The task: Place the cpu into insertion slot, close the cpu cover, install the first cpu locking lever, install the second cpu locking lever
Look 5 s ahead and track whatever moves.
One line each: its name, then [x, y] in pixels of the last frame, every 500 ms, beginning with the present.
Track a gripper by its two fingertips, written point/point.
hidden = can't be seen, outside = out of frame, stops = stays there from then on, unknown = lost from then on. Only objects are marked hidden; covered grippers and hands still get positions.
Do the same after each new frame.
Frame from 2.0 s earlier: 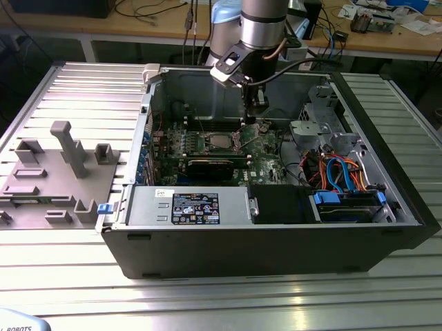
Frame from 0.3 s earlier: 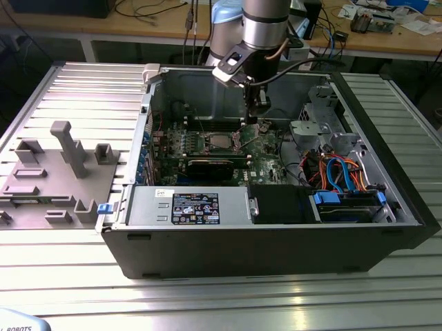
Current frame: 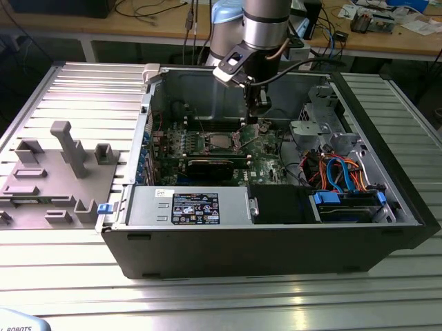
gripper: [251, 122]/[251, 122] [252, 122]/[252, 122] [252, 122]/[252, 122] [254, 122]/[254, 122] [257, 124]/[257, 124] [255, 124]/[255, 124] [259, 124]/[259, 124] [264, 125]/[264, 125] [266, 126]/[266, 126] stops

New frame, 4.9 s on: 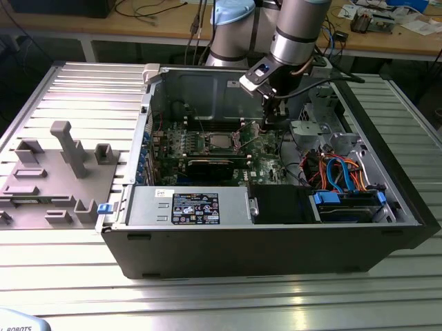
metal cpu socket cover: [247, 135] [245, 134] [244, 133] [243, 133] [241, 132] [239, 132] [238, 131] [234, 132] [231, 133] [229, 135] [226, 137]
gripper: [266, 128]/[266, 128] [262, 128]/[262, 128] [258, 128]/[258, 128] [256, 128]/[256, 128] [252, 128]/[252, 128] [249, 128]/[249, 128] [247, 128]/[247, 128] [244, 128]/[244, 128] [241, 128]/[241, 128] [239, 128]/[239, 128] [235, 128]/[235, 128]

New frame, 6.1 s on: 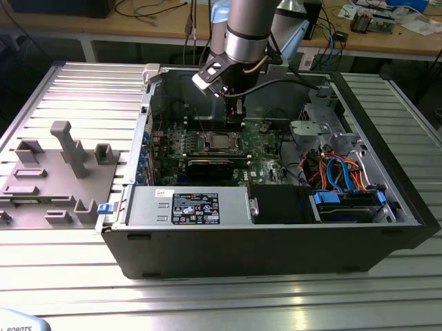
gripper: [229, 128]/[229, 128] [227, 128]/[227, 128] [223, 128]/[223, 128] [220, 128]/[220, 128] [217, 128]/[217, 128] [214, 128]/[214, 128] [211, 128]/[211, 128] [208, 128]/[208, 128] [209, 130]/[209, 130] [212, 134]/[212, 134] [211, 138]/[211, 138]

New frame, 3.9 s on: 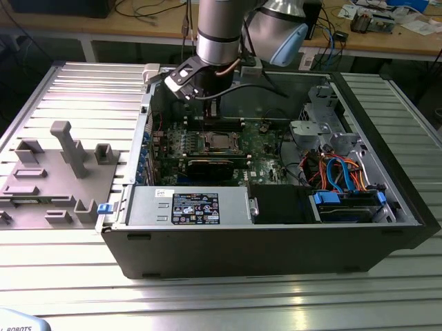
gripper: [208, 130]/[208, 130] [212, 134]/[212, 133] [211, 138]/[211, 138] [211, 141]/[211, 140] [212, 142]/[212, 141] [215, 141]/[215, 141] [216, 137]/[216, 137] stops

